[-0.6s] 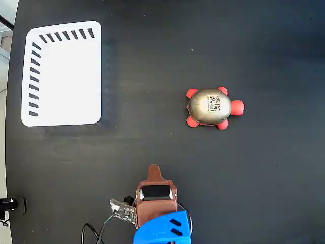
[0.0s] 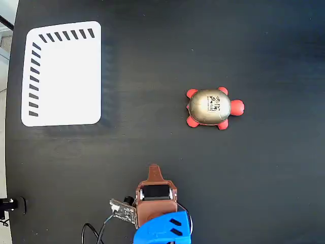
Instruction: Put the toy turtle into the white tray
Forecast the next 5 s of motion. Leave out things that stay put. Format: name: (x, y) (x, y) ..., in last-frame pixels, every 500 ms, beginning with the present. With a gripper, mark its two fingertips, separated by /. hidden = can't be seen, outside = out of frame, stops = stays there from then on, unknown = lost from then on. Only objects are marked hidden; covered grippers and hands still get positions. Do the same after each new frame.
red toy turtle with gold shell: (213, 108) (213, 108) (213, 108) (213, 108) (213, 108) (213, 108) (213, 108) (212, 112) (212, 117) (208, 117) (175, 95)
brown gripper on blue arm: (154, 165)/(155, 169) (161, 155)/(161, 161) (170, 143)/(169, 152) (196, 106)/(193, 136) (215, 81)/(210, 125) (214, 84)/(209, 128) (215, 83)/(209, 127) (214, 89)/(209, 130) (213, 97)/(209, 134) (209, 99)/(206, 134) (173, 75)/(174, 115)

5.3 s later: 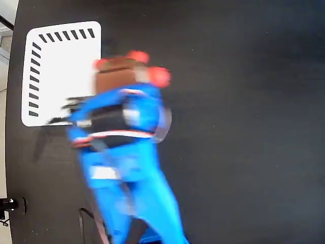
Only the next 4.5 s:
red toy turtle with gold shell: (128, 81) (68, 83) (58, 79) (62, 77) (67, 69) stops
brown gripper on blue arm: (120, 60)/(129, 102) (58, 63)/(72, 100) (48, 59)/(64, 96) (50, 57)/(66, 95) (47, 52)/(67, 96) (49, 64)/(65, 102) (98, 107)/(107, 131) (147, 151)/(149, 161) (156, 164)/(156, 169) (151, 165)/(152, 169)

